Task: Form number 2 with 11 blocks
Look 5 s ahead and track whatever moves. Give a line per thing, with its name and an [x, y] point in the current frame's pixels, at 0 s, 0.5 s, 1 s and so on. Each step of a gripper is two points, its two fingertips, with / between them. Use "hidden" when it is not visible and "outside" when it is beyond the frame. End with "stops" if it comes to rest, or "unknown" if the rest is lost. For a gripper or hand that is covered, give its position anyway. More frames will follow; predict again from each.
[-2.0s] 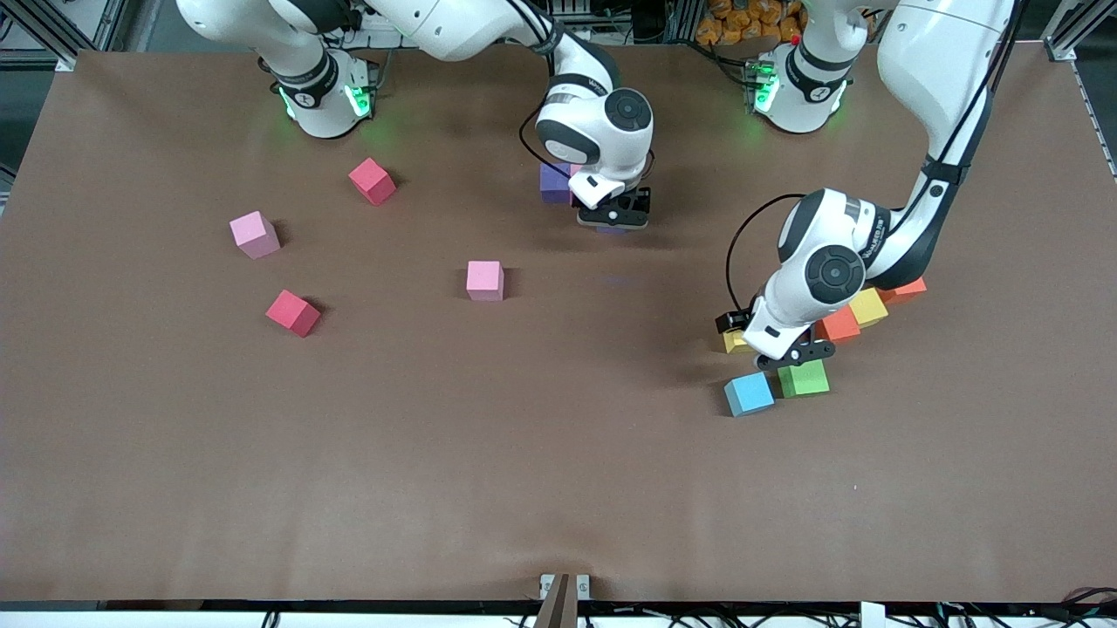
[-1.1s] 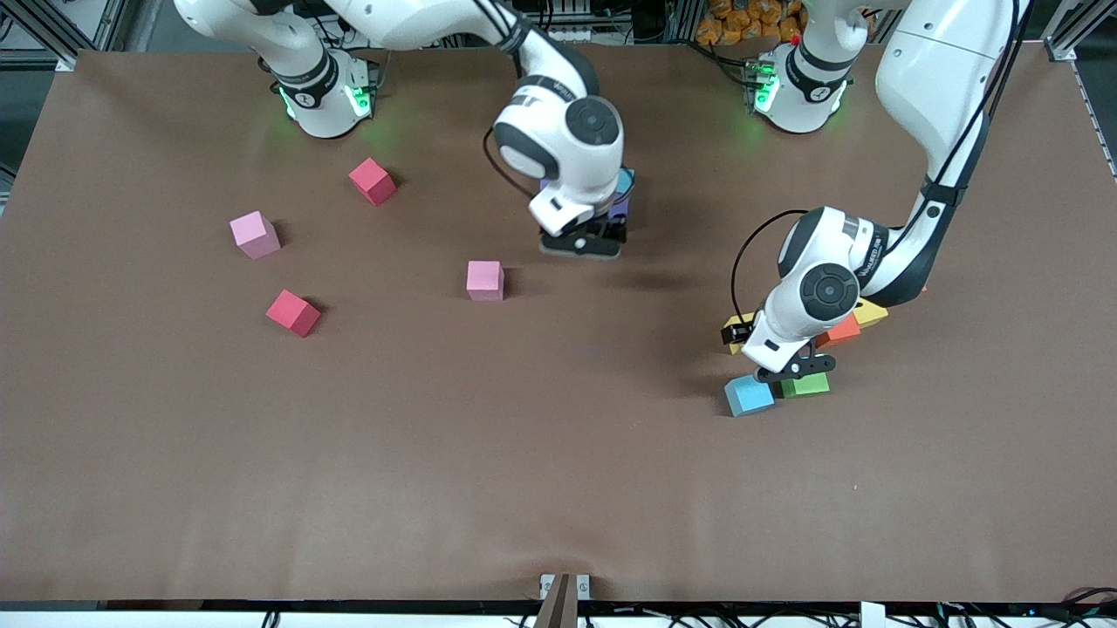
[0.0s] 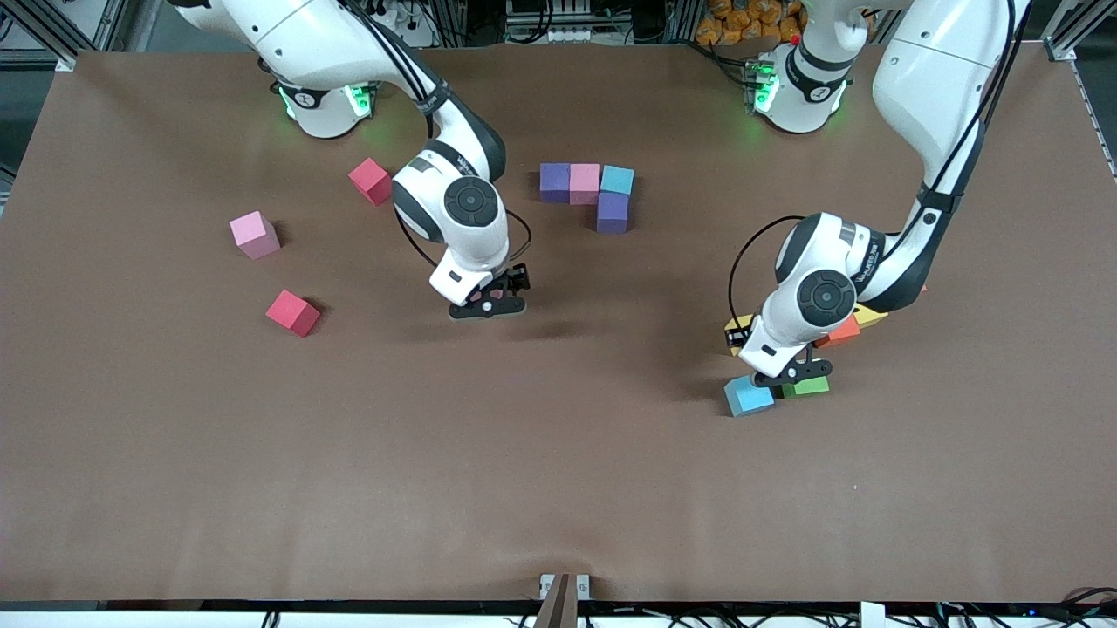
yellow cube: [745, 335] [742, 336] [719, 329] [700, 318] [691, 307] hidden hidden hidden hidden hidden hidden
pink cube: [485, 279] [485, 279] [485, 279] [485, 279] [485, 282] [481, 290] [458, 308] [443, 318] [425, 343] stops
robot's left gripper: [738, 343]/[768, 337] [735, 346]/[764, 341] [707, 338]/[736, 333] [688, 326]/[717, 320] [675, 315]/[703, 310] [652, 290]/[680, 287] [624, 268]/[652, 267] [614, 261]/[641, 258] [602, 255]/[628, 252] stops
robot's right gripper: [465, 299]/[511, 294] [463, 297]/[507, 291] [460, 290]/[504, 282] [462, 287]/[504, 280] [467, 286]/[501, 280] [469, 290]/[497, 286] [439, 312]/[467, 308] [434, 323]/[463, 319] [410, 348]/[439, 337] stops

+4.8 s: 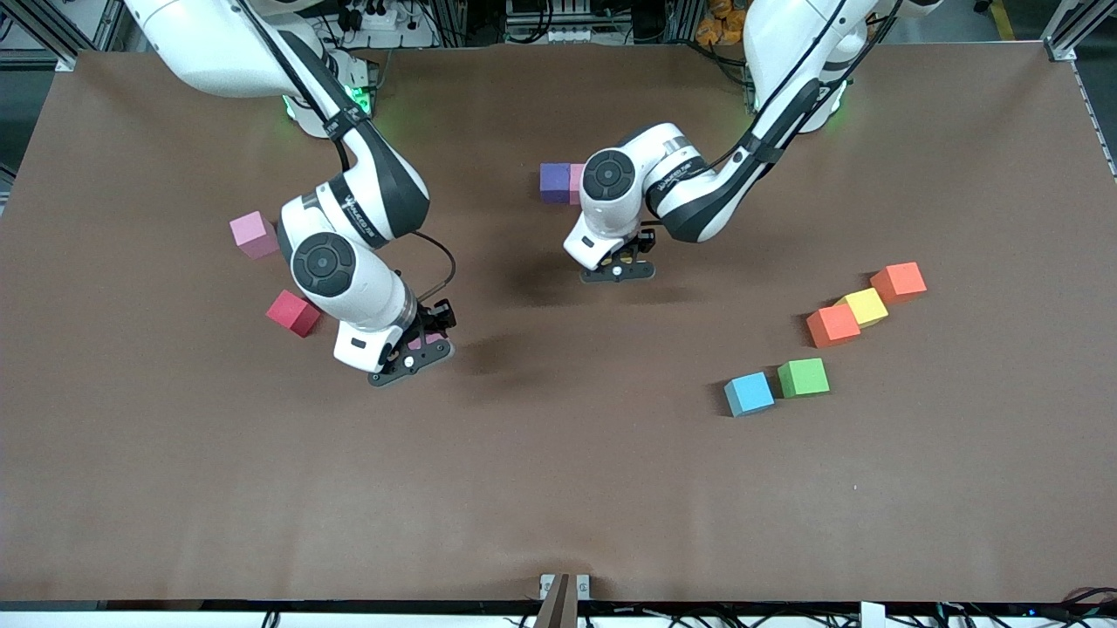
robot's left gripper: [603, 257]/[629, 254] [597, 254]/[623, 252] [598, 254]/[624, 253] [595, 250]/[621, 250] [597, 249]/[623, 249] [599, 248]/[624, 248] [599, 248]/[625, 247] [598, 247]/[625, 247] [596, 246]/[627, 246] [588, 243]/[631, 242] [589, 237]/[636, 232]

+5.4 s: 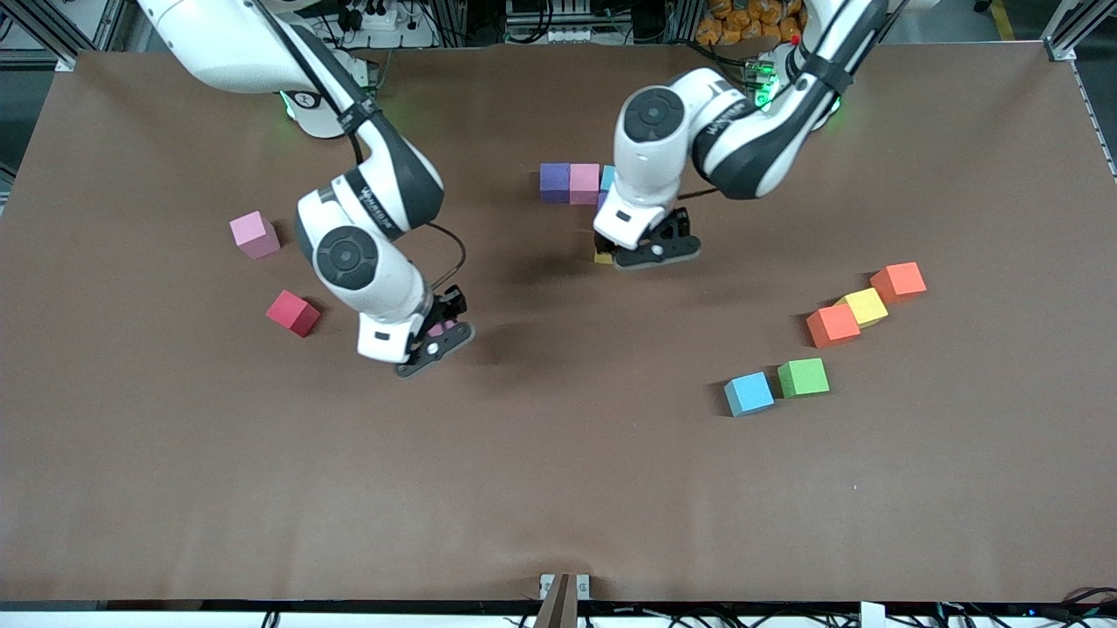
pink cube: [438, 328] [495, 293] [536, 271] [560, 255] [574, 246] stops
robot's left gripper: [615, 258]/[664, 248] [682, 309]/[732, 298] [758, 337]/[806, 321] [767, 372]/[812, 353] [755, 391]/[801, 374] [737, 398]/[782, 378] [742, 399]/[786, 379] [742, 399]/[786, 379] [739, 401]/[782, 381] stops
robot's right gripper: [427, 338]/[453, 321] [486, 302]/[503, 277] [524, 276]/[528, 248] [554, 274]/[554, 248] [573, 259]/[570, 234] [572, 256]/[570, 232] [573, 255]/[571, 231] [574, 256]/[572, 231] [574, 257]/[573, 233] stops

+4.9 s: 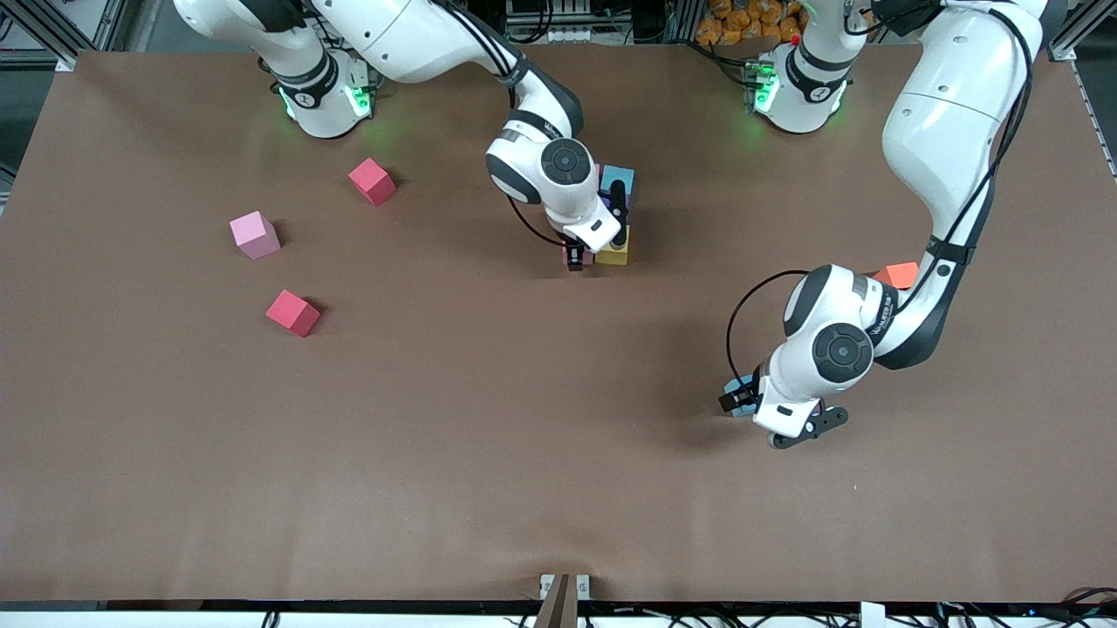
light blue cube: [749, 394] [749, 394] [749, 394] [747, 396] [747, 396] [746, 398] [734, 398] [691, 381] [635, 345] [599, 309] [568, 276]
robot's left gripper: [732, 403]/[775, 384] [730, 404]/[772, 386] [734, 404]/[767, 389] [737, 403]/[764, 392] [738, 404]/[764, 393] [738, 404]/[764, 394] [730, 406]/[756, 396] [684, 390]/[709, 376] [628, 352]/[649, 332] [595, 321]/[611, 296] [567, 285]/[575, 258]
robot's right gripper: [576, 263]/[575, 231] [577, 266]/[576, 226] [579, 266]/[578, 225] [576, 260]/[576, 218] [539, 297]/[547, 253] [448, 355]/[472, 311] [320, 385]/[356, 346] [252, 383]/[286, 344] [249, 357]/[281, 318] [266, 341]/[295, 303] [278, 341]/[305, 303]

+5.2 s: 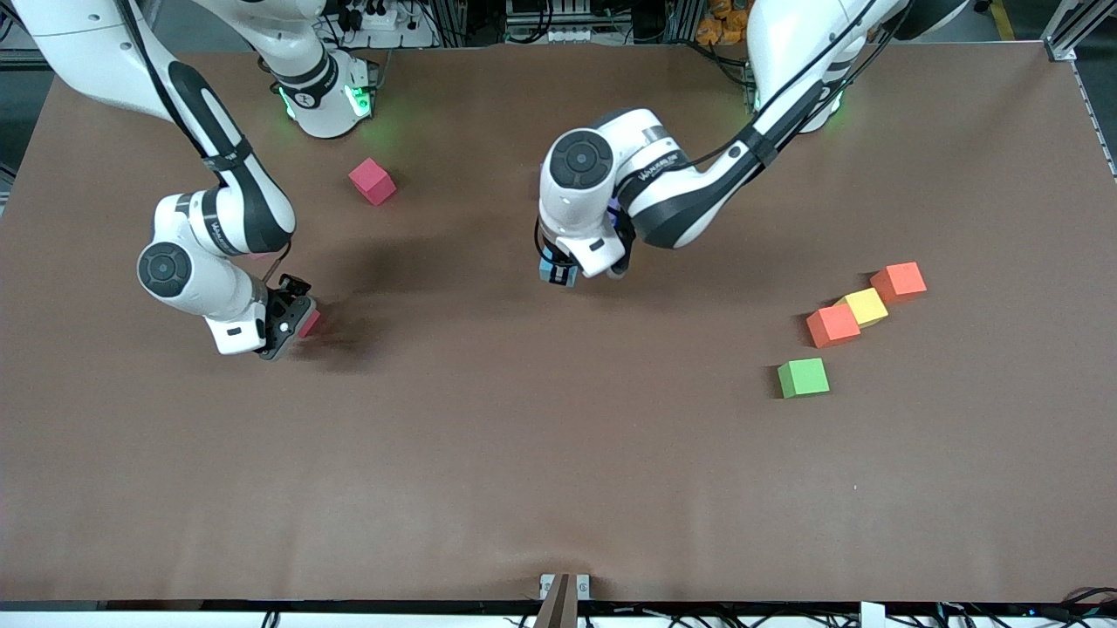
light blue cube: [558, 265] [536, 241] [533, 240] [535, 233] [540, 236] [544, 242] stops
red cube: [293, 312] [293, 312] [293, 312] [293, 314] [293, 315] [292, 317] [294, 325] [316, 341] [348, 342] [376, 337] [391, 333]
robot's left gripper: [559, 275]/[564, 248] [536, 251]/[535, 225] [534, 250]/[532, 225] [534, 242]/[534, 218] [540, 236]/[541, 212] [548, 251]/[548, 228] [546, 250]/[546, 227] [549, 252]/[549, 229] [550, 254]/[550, 227] [550, 260]/[550, 220] [544, 265]/[544, 224]
robot's right gripper: [278, 340]/[305, 303] [276, 340]/[303, 303] [272, 337]/[299, 300] [275, 335]/[302, 298] [279, 333]/[305, 296] [278, 332]/[302, 297] [280, 336]/[296, 312] [306, 354]/[323, 329] [337, 350]/[357, 325] [362, 346]/[383, 322] [378, 340]/[401, 319]

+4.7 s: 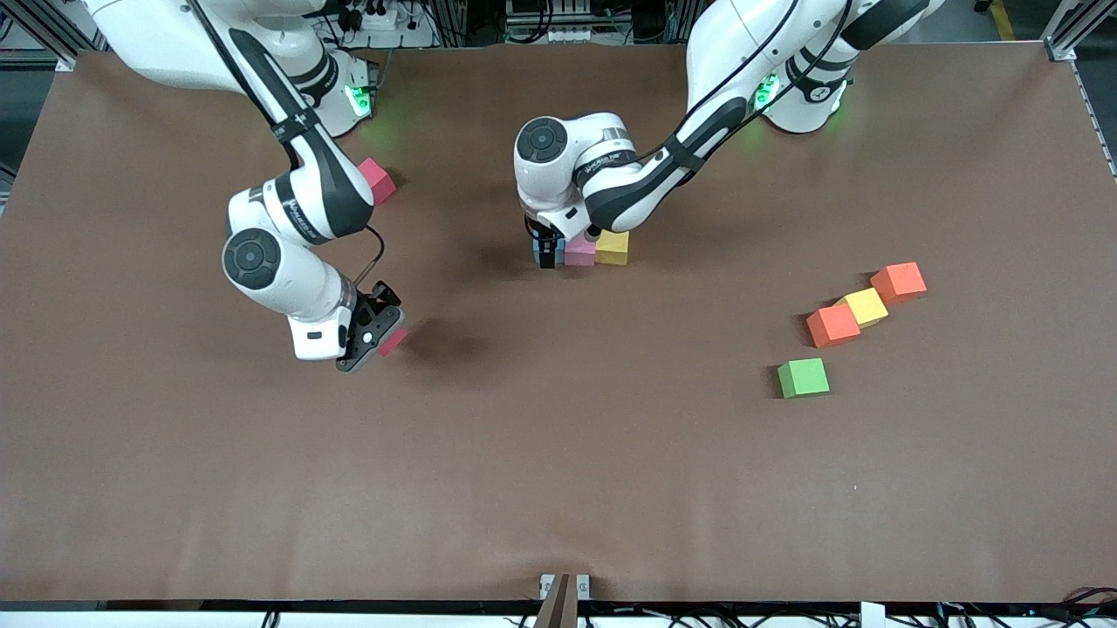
red cube: [384, 335] [396, 331] [422, 314] [458, 296] [499, 287] [539, 281] [546, 281] stops
robot's left gripper: [548, 261]/[548, 221] [542, 264]/[542, 223] [553, 273]/[554, 230] [614, 318]/[625, 272] [705, 363]/[734, 322] [771, 377]/[815, 354] [792, 383]/[842, 373] [787, 389]/[835, 379] [791, 392]/[839, 382] [784, 397]/[830, 386] [783, 398]/[828, 387]
robot's right gripper: [370, 343]/[392, 321] [381, 339]/[404, 318] [415, 319]/[439, 300] [445, 301]/[471, 287] [487, 290]/[515, 282] [527, 281]/[555, 277] [530, 286]/[558, 283] [533, 286]/[561, 284] [532, 283]/[560, 281] stops

